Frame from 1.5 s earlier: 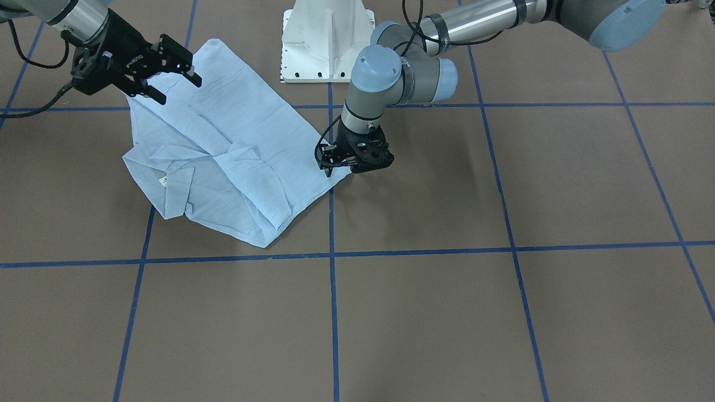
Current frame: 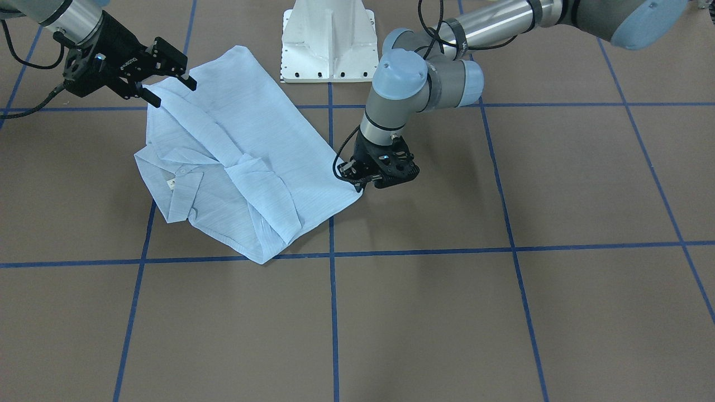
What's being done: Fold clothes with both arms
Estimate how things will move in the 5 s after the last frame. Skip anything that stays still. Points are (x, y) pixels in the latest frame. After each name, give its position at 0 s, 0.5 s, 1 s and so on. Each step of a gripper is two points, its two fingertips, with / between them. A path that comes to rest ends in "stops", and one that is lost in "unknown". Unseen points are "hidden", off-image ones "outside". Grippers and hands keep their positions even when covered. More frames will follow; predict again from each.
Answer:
light blue shirt: (240, 160) (267, 189) (294, 217) (307, 232) stops
robot's left gripper: (359, 190)/(358, 190) (393, 252)/(393, 252) (396, 315)/(396, 315) (394, 331)/(393, 331) (439, 329)/(398, 332) (477, 261)/(436, 262) (477, 202)/(435, 199) (467, 194)/(426, 191) (460, 193)/(420, 190) (456, 191)/(416, 188) (448, 188)/(408, 184)
robot's right gripper: (195, 89)/(162, 105) (199, 96)/(166, 112) (202, 99)/(168, 115) (203, 103)/(170, 118) (218, 117)/(183, 131) (273, 134)/(234, 143) (308, 153)/(270, 161) (303, 159)/(266, 166) (297, 159)/(261, 165) (293, 162)/(257, 168) (276, 169)/(239, 175)

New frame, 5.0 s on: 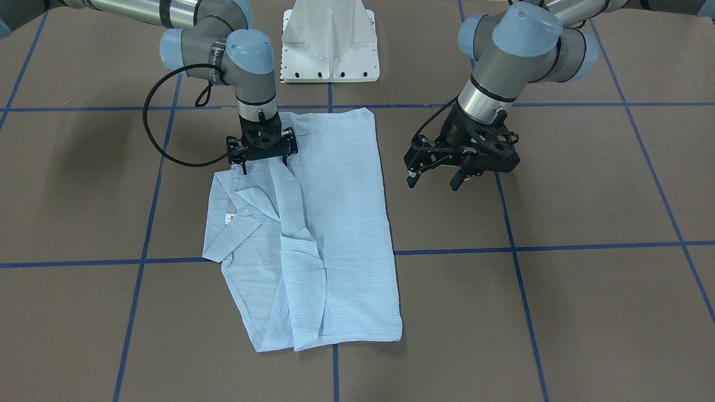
robot's left gripper: (447, 187)/(408, 184) (436, 180)/(397, 177) (436, 181)/(397, 177) (437, 181)/(398, 178) (438, 182)/(399, 179) (439, 183)/(400, 180) (436, 182)/(397, 178) (434, 179)/(395, 175) (405, 147)/(369, 146) (376, 116)/(345, 121) (376, 113)/(347, 121)
robot's right gripper: (274, 169)/(237, 176) (220, 178)/(180, 185) (238, 183)/(195, 194) (274, 208)/(233, 219) (274, 229)/(235, 240) (264, 234)/(224, 246) (211, 258)/(166, 270) (193, 258)/(146, 271) (196, 202)/(152, 213) (222, 152)/(182, 160) (231, 139)/(191, 147)

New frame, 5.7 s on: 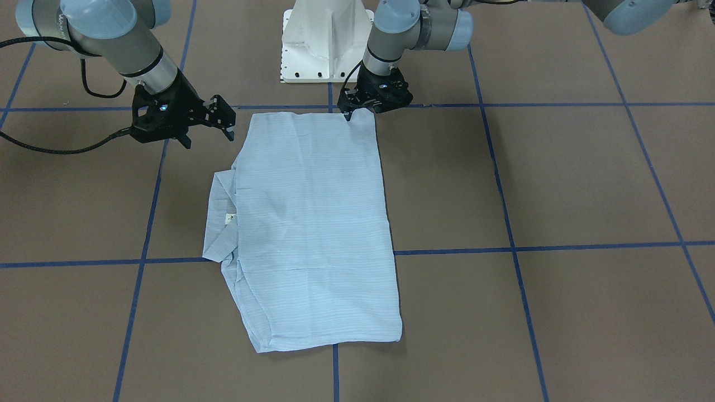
robot's left gripper: (374, 112)/(347, 119) (375, 115)/(349, 122) (374, 117)/(351, 123) (365, 119)/(356, 121) (358, 118)/(358, 118) (356, 115)/(356, 115) stops
robot's right gripper: (232, 139)/(192, 146) (233, 139)/(193, 146) (232, 139)/(193, 146) (231, 139)/(192, 147) (232, 139)/(193, 146) (257, 134)/(221, 132) (277, 123)/(246, 112) (283, 120)/(253, 107) (280, 126)/(251, 112) stops

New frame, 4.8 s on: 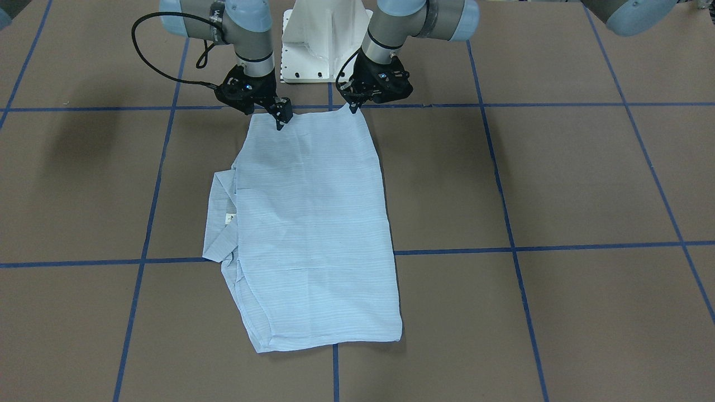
light blue shirt: (307, 232) (307, 232) (307, 232) (307, 232) (308, 209) (309, 185) (310, 160) (311, 163) (310, 175) (310, 189) (309, 202)
robot's left gripper: (353, 112)/(353, 112) (353, 112)/(353, 112) (354, 113)/(353, 113) (353, 113)/(353, 113) (357, 102)/(357, 102) (364, 71)/(364, 71) (368, 43)/(368, 43) (364, 70)/(364, 70) (369, 120)/(369, 120) (369, 166)/(368, 166) (372, 200)/(372, 200)
robot's right gripper: (279, 129)/(250, 115) (281, 129)/(253, 116) (272, 126)/(267, 123) (276, 126)/(276, 125) (279, 112)/(279, 112) (283, 69)/(282, 69) (281, 49)/(280, 48) (268, 92)/(267, 92) (259, 140)/(259, 140) (262, 181)/(261, 181) (264, 218)/(264, 218)

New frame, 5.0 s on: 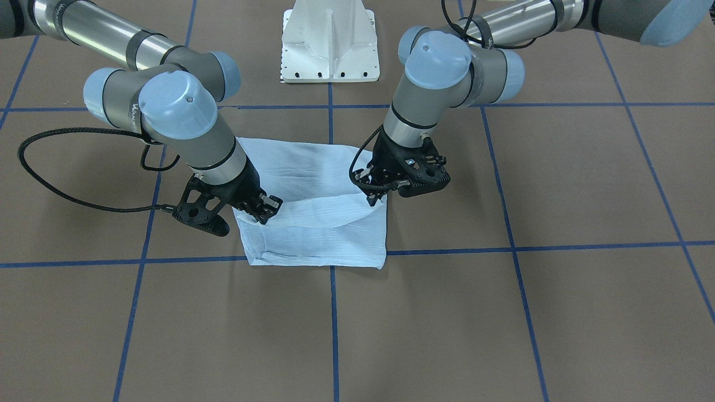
robot's left gripper: (372, 202)/(372, 203) (377, 231)/(377, 231) (376, 242)/(375, 243) (386, 239)/(362, 246) (419, 247)/(381, 259) (474, 260)/(435, 270) (489, 262)/(450, 272) (489, 262)/(449, 272) (486, 261)/(446, 270) (499, 251)/(459, 259) (572, 222)/(530, 221)
robot's right gripper: (265, 220)/(264, 220) (268, 233)/(268, 233) (266, 236)/(265, 236) (270, 246)/(246, 236) (289, 241)/(251, 232) (321, 224)/(281, 224) (336, 224)/(296, 226) (336, 240)/(296, 240) (329, 279)/(287, 280) (295, 308)/(247, 310) (170, 309)/(117, 316)

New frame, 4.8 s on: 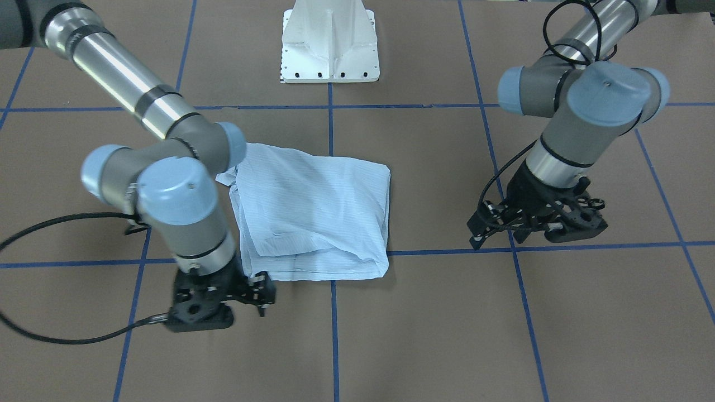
robot's left gripper: (526, 234)/(485, 238) (647, 217)/(600, 212) outside outside outside outside outside outside outside outside outside
robot's right gripper: (242, 313)/(192, 317) (101, 292)/(44, 302) outside outside outside outside outside outside stops

